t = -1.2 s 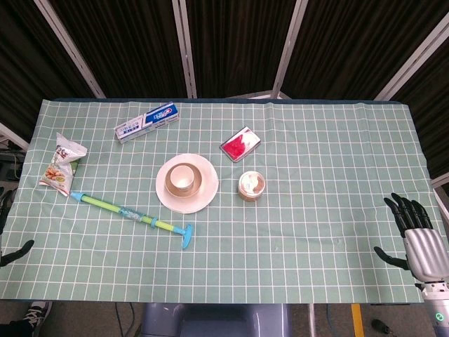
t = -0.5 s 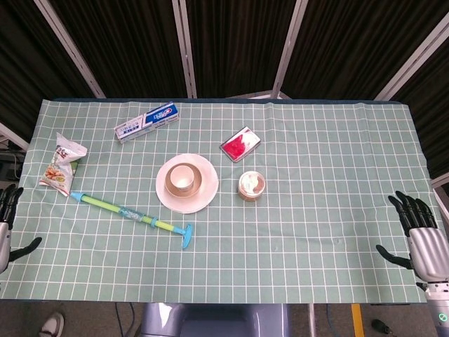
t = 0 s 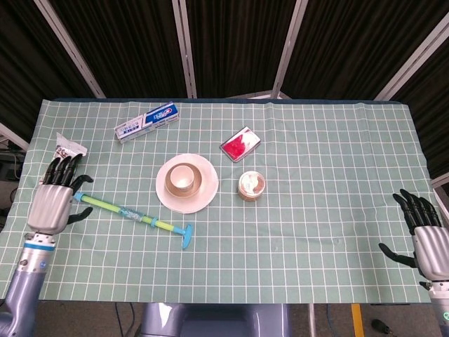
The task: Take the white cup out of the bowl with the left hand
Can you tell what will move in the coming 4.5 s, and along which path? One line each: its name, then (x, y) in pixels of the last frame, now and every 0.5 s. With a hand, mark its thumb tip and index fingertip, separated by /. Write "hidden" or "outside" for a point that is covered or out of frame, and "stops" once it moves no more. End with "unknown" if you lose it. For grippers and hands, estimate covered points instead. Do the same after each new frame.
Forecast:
white paper cup: (182, 178) (182, 178) (183, 177) (184, 176) (172, 173) (134, 182) (125, 184) stops
left robot hand: (91, 209)/(92, 180) (145, 193)/(147, 173) (165, 191)/(168, 177) (177, 190)/(180, 182) (161, 191)/(164, 183) (124, 200)/(127, 192) (117, 202)/(120, 191) (120, 201)/(123, 187) (118, 198)/(123, 172) (84, 209)/(76, 168)
right robot hand: (380, 244)/(394, 194) (388, 242)/(406, 192) (390, 240)/(409, 190) (392, 239)/(412, 189) (392, 239)/(413, 189) (389, 241)/(409, 190) (390, 240)/(410, 190) (391, 239)/(411, 190) (390, 239)/(409, 190) (386, 240)/(403, 191)

